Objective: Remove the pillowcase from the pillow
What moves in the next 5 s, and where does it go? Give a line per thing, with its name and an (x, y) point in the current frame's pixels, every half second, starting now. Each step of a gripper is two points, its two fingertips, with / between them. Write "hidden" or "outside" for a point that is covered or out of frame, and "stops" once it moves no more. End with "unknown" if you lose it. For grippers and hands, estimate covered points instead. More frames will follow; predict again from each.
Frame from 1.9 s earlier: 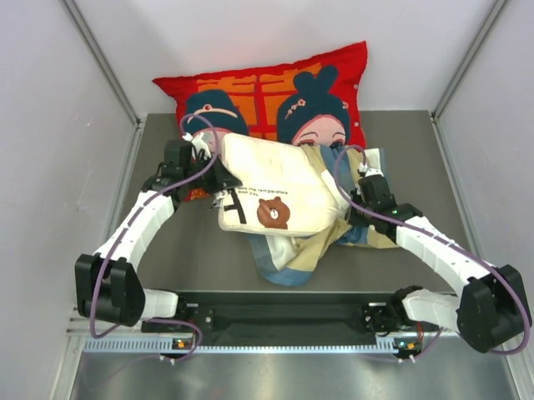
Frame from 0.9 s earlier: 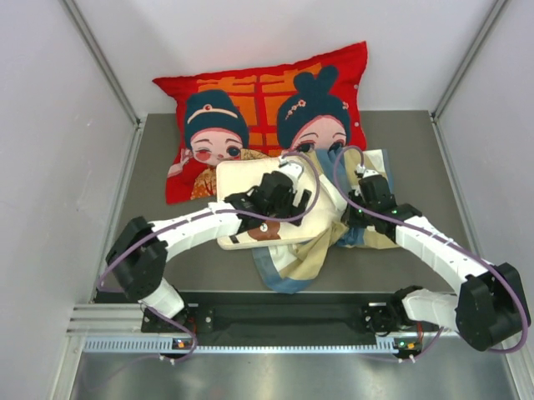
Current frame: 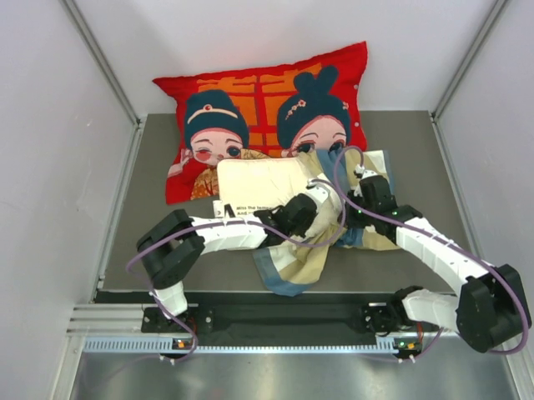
cream pillow with bear print: (285, 199) (285, 199) (281, 202) (273, 203) (260, 200) (255, 206) (252, 214) (251, 217) stops
blue, tan and white pillowcase: (333, 219) (330, 222) (326, 230) (322, 233) (315, 230) (315, 234) (318, 238) (319, 240) stops
robot's left gripper: (303, 220)/(304, 221) (298, 221)/(298, 221) (292, 224)/(292, 224) (290, 222)/(290, 222) (264, 202)/(265, 202) (260, 226)/(260, 226) (261, 236)/(261, 236) (261, 238)/(261, 238) (256, 213)/(274, 220) (243, 185)/(268, 194) (254, 176)/(275, 190)
robot's right gripper: (339, 218)/(341, 218) (338, 204)/(362, 204) (335, 213)/(359, 213) (342, 224)/(342, 224) (355, 195)/(355, 195) (342, 209)/(365, 210) (321, 168)/(344, 168) (288, 177)/(310, 174) (302, 186)/(302, 186) stops

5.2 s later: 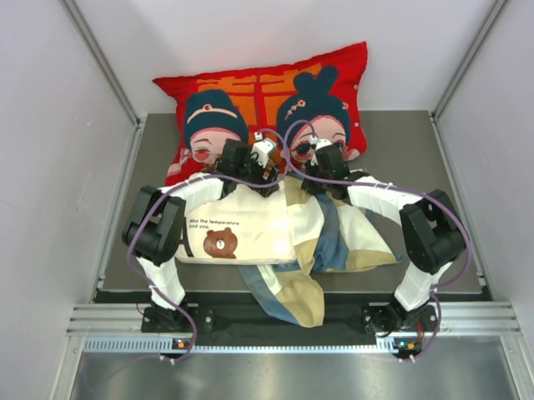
cream pillow with bear print: (251, 218) (251, 220) (246, 229) (243, 231) (241, 225) (244, 212) stops
blue, tan and white pillowcase: (321, 241) (321, 241) (328, 249) (329, 250) (322, 243) (313, 229) (313, 228) (313, 228) stops
robot's left gripper: (262, 175)/(278, 188) (273, 189)/(273, 189) (265, 190)/(265, 190) (258, 190)/(258, 190) (250, 187)/(250, 187) (246, 174)/(246, 174) (251, 163)/(279, 176) (252, 223)/(276, 242) (249, 232)/(272, 251) (260, 236)/(260, 236) (257, 229)/(257, 229)
robot's right gripper: (302, 187)/(302, 187) (302, 188)/(302, 188) (328, 179)/(328, 179) (331, 184)/(332, 184) (329, 183)/(353, 180) (319, 250)/(342, 246) (313, 242)/(324, 240) (315, 235)/(317, 235) (315, 234)/(317, 234) (316, 232)/(317, 231) (345, 215)/(345, 215)

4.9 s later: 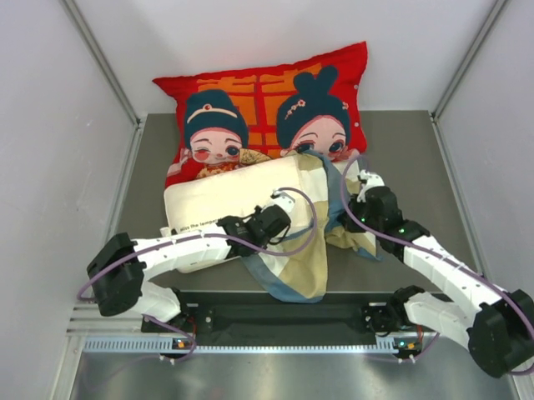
cream pillow with bear print: (244, 210) (244, 210) (244, 210) (244, 210) (241, 209) (241, 210) (241, 212) (242, 214) (242, 214) (242, 214) (237, 218)
blue, tan and white pillowcase: (317, 228) (319, 230) (320, 231) (320, 231) (320, 230) (324, 225) (328, 223) (331, 221) (332, 221) (333, 221) (334, 226)
robot's left gripper: (258, 229)/(258, 229) (256, 229)/(256, 229) (261, 226)/(261, 226) (260, 223)/(260, 223) (256, 220)/(256, 220) (252, 221)/(252, 221) (249, 220)/(256, 226) (287, 207)/(310, 231) (304, 211)/(325, 234) (311, 226)/(314, 229) (303, 237)/(303, 237)
robot's right gripper: (340, 218)/(340, 218) (334, 217)/(355, 216) (344, 213)/(370, 208) (321, 248)/(342, 242) (321, 252)/(321, 252) (337, 222)/(337, 222) (349, 214)/(349, 214) (344, 224)/(344, 224) stops

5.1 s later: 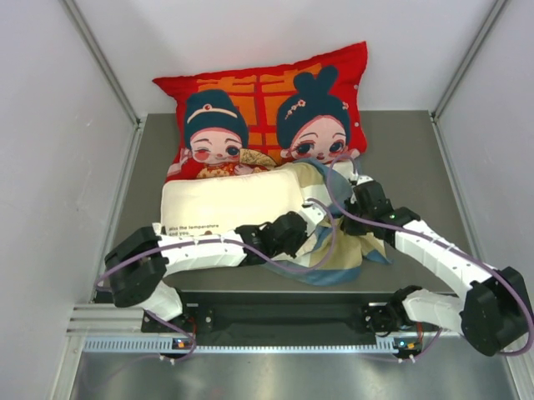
cream pillow with bear print: (235, 219) (229, 221) (228, 222) (226, 223) (225, 222) (219, 217) (203, 208) (199, 207) (201, 208) (205, 216) (205, 217)
blue, tan and white pillowcase: (334, 227) (334, 227) (334, 231) (333, 233) (332, 233) (333, 233) (346, 230) (373, 228) (379, 227) stops
robot's left gripper: (300, 240)/(300, 240) (288, 245)/(288, 245) (285, 248)/(285, 248) (283, 249)/(283, 249) (283, 249)/(283, 249) (265, 234)/(265, 234) (233, 218)/(233, 218) (225, 216)/(225, 216) (227, 226)/(238, 228) (218, 196)/(248, 203) (196, 177)/(230, 175)
robot's right gripper: (343, 227)/(343, 227) (344, 223)/(347, 223) (326, 191)/(353, 188) (316, 208)/(342, 206) (325, 220)/(326, 220) (352, 203)/(352, 203) (403, 202)/(403, 202) (448, 187)/(448, 187) (434, 179)/(461, 195) (413, 171)/(443, 184) (403, 164)/(434, 173)

